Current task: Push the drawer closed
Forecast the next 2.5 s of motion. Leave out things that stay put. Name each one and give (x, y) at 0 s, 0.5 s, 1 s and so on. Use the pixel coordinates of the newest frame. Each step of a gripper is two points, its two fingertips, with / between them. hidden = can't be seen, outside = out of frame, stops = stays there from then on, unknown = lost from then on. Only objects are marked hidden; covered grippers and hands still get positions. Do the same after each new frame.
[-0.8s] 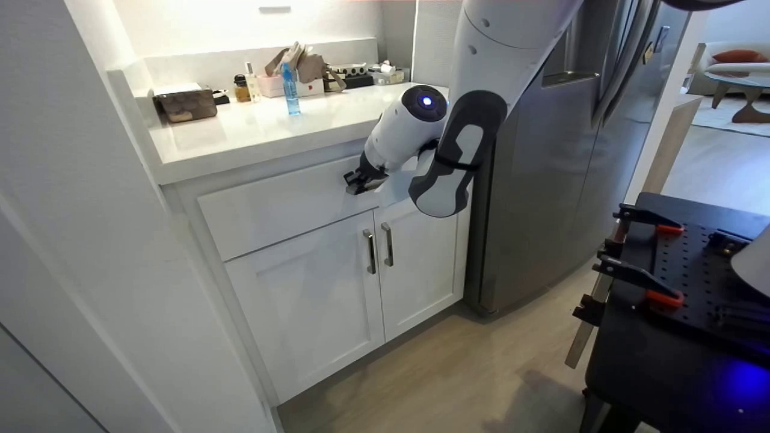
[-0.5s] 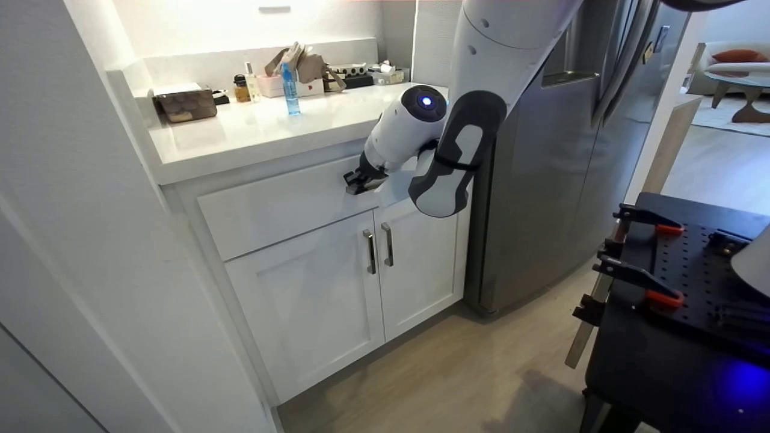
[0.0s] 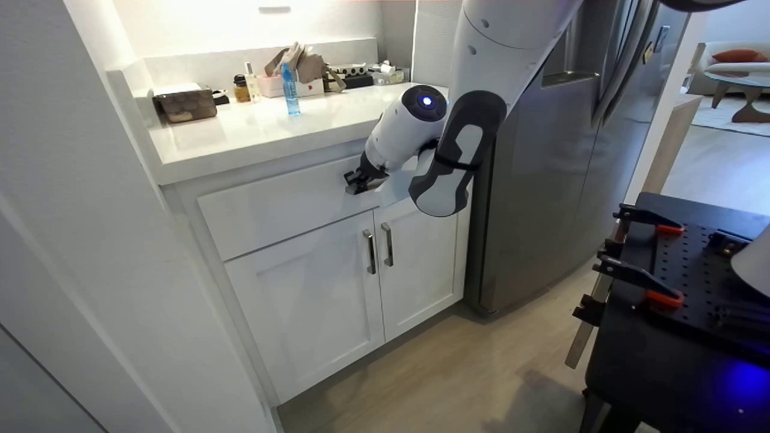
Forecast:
gripper: (361, 184)/(357, 185) (340, 160)/(322, 169) (366, 154)/(338, 168) (429, 148)/(399, 161) (440, 47)/(404, 48) unknown

